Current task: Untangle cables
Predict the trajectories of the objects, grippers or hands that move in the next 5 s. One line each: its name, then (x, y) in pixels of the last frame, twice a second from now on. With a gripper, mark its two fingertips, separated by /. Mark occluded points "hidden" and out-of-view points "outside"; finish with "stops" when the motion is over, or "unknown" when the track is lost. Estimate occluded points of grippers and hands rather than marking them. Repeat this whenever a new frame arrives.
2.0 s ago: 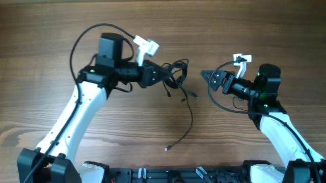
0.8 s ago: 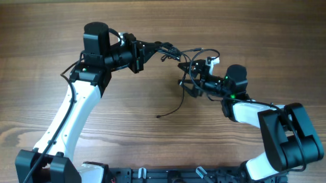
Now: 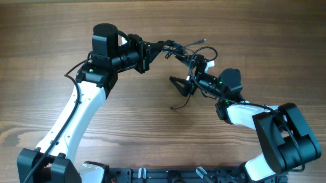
tangled black cables: (178, 54) (183, 54) (189, 55) (178, 44) (168, 38) (166, 43) (167, 54) (168, 57) (165, 58) (176, 65) (190, 71)
robot's left gripper: (163, 47)/(163, 46) (172, 51)/(173, 51) (180, 46)/(180, 46) (174, 28)/(174, 28) (158, 22)/(158, 22) (153, 32)/(153, 32) (158, 50)/(158, 49) (160, 44)/(160, 44) (153, 39)/(153, 39) (170, 62)/(170, 62) (187, 77)/(187, 77)
robot's right gripper: (177, 56)/(171, 77) (184, 49)/(175, 69) (173, 54)/(166, 74) (169, 66)/(174, 76) (190, 67)/(199, 80) (194, 62)/(196, 72) (157, 72)/(163, 74) (164, 86)/(165, 86) (163, 84)/(176, 91) (187, 73)/(188, 81) (186, 76)/(186, 77)

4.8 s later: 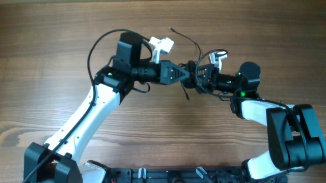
tangled black cables: (191, 73) (190, 69) (191, 73) (188, 77) (177, 70) (189, 87) (194, 91) (195, 86) (196, 85) (197, 87) (198, 88)
robot's left gripper: (187, 74)/(187, 74) (171, 77)/(186, 74) (166, 85)/(185, 69) (176, 79)/(179, 75) (166, 66)/(167, 66) (184, 92)/(185, 92) (173, 92)/(192, 93) (166, 89)/(181, 70) (170, 94)/(179, 71) (187, 86)/(194, 71) (187, 85)/(192, 74)
robot's right gripper: (186, 72)/(186, 79) (187, 72)/(187, 73) (190, 71)/(190, 72) (179, 77)/(179, 77) (192, 74)/(195, 78) (190, 84)/(190, 78) (191, 74)/(191, 74) (196, 67)/(196, 68) (198, 71)/(198, 72) stops

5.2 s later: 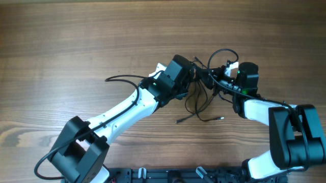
tangled black cables: (198, 88) (198, 91) (197, 90) (182, 80) (164, 65) (152, 59) (150, 62) (156, 65) (162, 76) (172, 80) (179, 84)
robot's left gripper: (187, 83)/(191, 73) (188, 83)/(190, 77) (181, 84)/(184, 79) (172, 74)/(172, 74) (163, 62)/(163, 62) (146, 50)/(146, 50) (145, 54)/(145, 54) (151, 58)/(151, 58) (147, 60)/(148, 60) (163, 69)/(163, 69) (173, 77)/(173, 77)
robot's right gripper: (197, 71)/(197, 72) (192, 74)/(192, 75) (192, 74)/(192, 74) (191, 71)/(196, 78) (179, 82)/(182, 71) (193, 73)/(212, 66) (146, 77)/(165, 60) (158, 65)/(159, 65) (163, 84)/(163, 83) (171, 82)/(172, 82) (171, 83)/(172, 83)

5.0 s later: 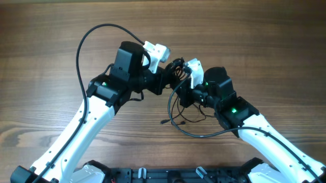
tangled black cables: (179, 84) (174, 78) (175, 75) (178, 77) (183, 79) (184, 75) (185, 71) (179, 68) stops
robot's left gripper: (173, 77)/(173, 77) (169, 70)/(169, 70) (169, 68)/(169, 68) (172, 70)/(172, 70) (178, 75)/(178, 75) (186, 71)/(186, 71) (183, 69)/(183, 69) (189, 73)/(189, 73) (161, 60)/(161, 60) (159, 58)/(159, 58) (163, 56)/(163, 56)
robot's right gripper: (171, 83)/(172, 83) (172, 84)/(190, 79) (199, 69)/(220, 68) (190, 69)/(207, 64) (188, 61)/(202, 62) (207, 57)/(223, 62) (204, 58)/(217, 60) (191, 56)/(207, 62) (225, 58)/(242, 69) (217, 60)/(234, 61) (184, 62)/(197, 66)

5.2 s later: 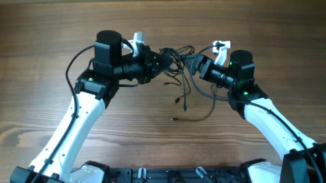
tangled black cables: (179, 67) (184, 67) (185, 68) (183, 74) (193, 84) (198, 77) (199, 69) (198, 69) (194, 72) (186, 73) (183, 75)
robot's left gripper: (172, 61)/(172, 61) (182, 59)/(182, 59) (175, 56)/(175, 55) (171, 74)/(171, 74) (189, 92)/(189, 92) (182, 86)/(195, 92) (169, 85)/(187, 70) (180, 79)/(191, 63) (180, 74)/(187, 62) (168, 58)/(168, 58) (169, 65)/(169, 65)
robot's right gripper: (182, 57)/(194, 63) (190, 61)/(205, 69) (232, 62)/(248, 75) (210, 73)/(218, 61) (196, 91)/(193, 74) (194, 71)/(194, 71) (200, 60)/(200, 60) (200, 63)/(200, 63) (196, 65)/(196, 65) (197, 72)/(201, 75) (189, 70)/(196, 63)

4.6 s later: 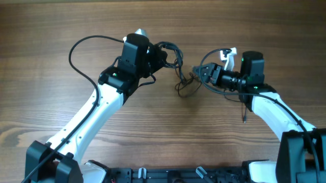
tangled black cables: (181, 70) (184, 77) (185, 83) (183, 85) (183, 84) (180, 81) (179, 77) (189, 78) (191, 78) (195, 79) (194, 74)
robot's left gripper: (166, 54)/(166, 54) (172, 66)/(172, 66) (177, 73)/(177, 73) (168, 73)/(168, 73) (164, 72)/(164, 72) (164, 65)/(164, 65) (165, 61)/(165, 61) (165, 63)/(165, 63) (170, 65)/(170, 65) (159, 61)/(163, 62) (159, 60)/(171, 60)
robot's right gripper: (194, 70)/(203, 74) (189, 70)/(192, 65) (187, 77)/(187, 76) (183, 69)/(183, 69) (192, 63)/(200, 71) (181, 82)/(190, 76) (175, 86)/(176, 84) (204, 69)/(204, 69) (205, 70)/(205, 70) (236, 69)/(237, 69) (223, 56)/(223, 56)

